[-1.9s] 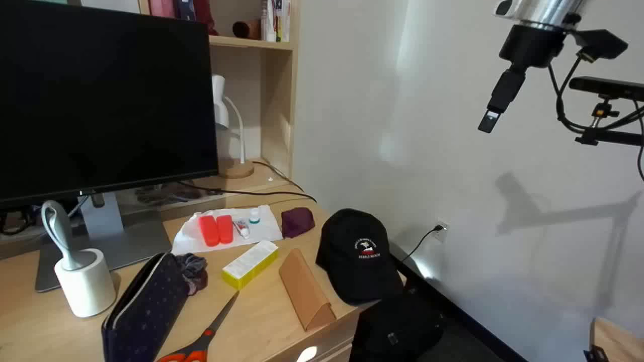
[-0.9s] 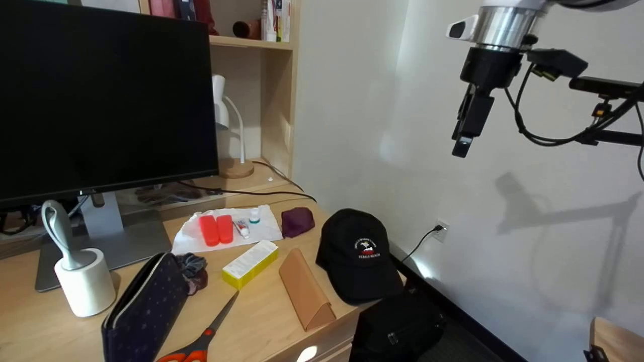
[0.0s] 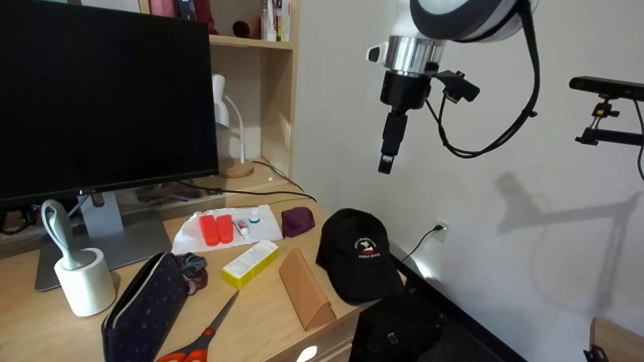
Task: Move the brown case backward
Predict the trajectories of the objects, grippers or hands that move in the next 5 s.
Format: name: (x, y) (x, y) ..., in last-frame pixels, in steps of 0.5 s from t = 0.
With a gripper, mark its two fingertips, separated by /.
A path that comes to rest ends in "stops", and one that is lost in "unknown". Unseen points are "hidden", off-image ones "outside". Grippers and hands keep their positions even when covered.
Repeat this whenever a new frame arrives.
brown triangular case: (306, 289) (306, 289) (306, 289) (306, 289) (306, 289) (303, 283) (300, 276) (296, 269) (294, 246) (292, 223) (297, 189)
gripper: (388, 155)/(384, 172) (383, 160)/(376, 175) (340, 196)/(313, 206) (330, 239)/(295, 249) (328, 267)/(292, 278) (320, 287)/(288, 296) (310, 289)/(290, 295) (303, 266)/(284, 270) (297, 233)/(279, 236) (297, 221)/(279, 223) (306, 176)/(289, 175)

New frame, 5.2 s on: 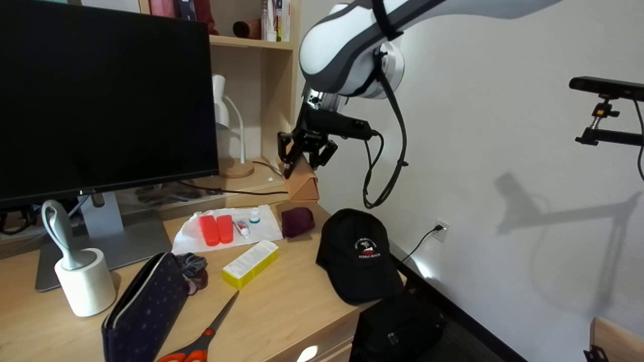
brown triangular case: (300, 178) (300, 175) (304, 153) (299, 153) (302, 162) (308, 180) (309, 189) (303, 202) (299, 208) (296, 210) (301, 209)
gripper: (305, 178)/(288, 176) (306, 176)/(288, 174) (310, 153)/(293, 153) (305, 153)/(288, 153) (309, 161)/(293, 162) (314, 178)/(300, 178) (315, 186)/(300, 187) (311, 199)/(296, 197) (307, 211)/(293, 207) (307, 208)/(285, 200) (309, 195)/(283, 185)

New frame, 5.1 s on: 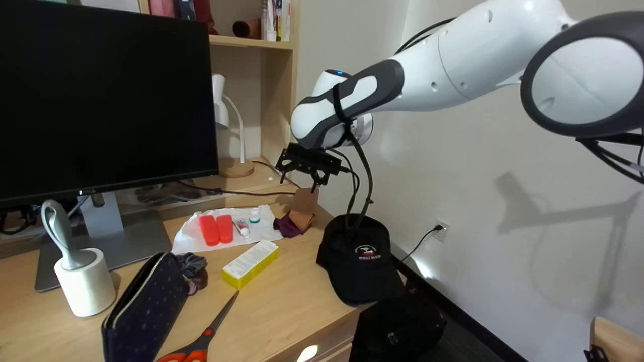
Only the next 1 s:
brown triangular case: (303, 209) (316, 214) (317, 214)
gripper: (311, 191)/(283, 182) (326, 184)/(293, 181) (349, 189)/(316, 191)

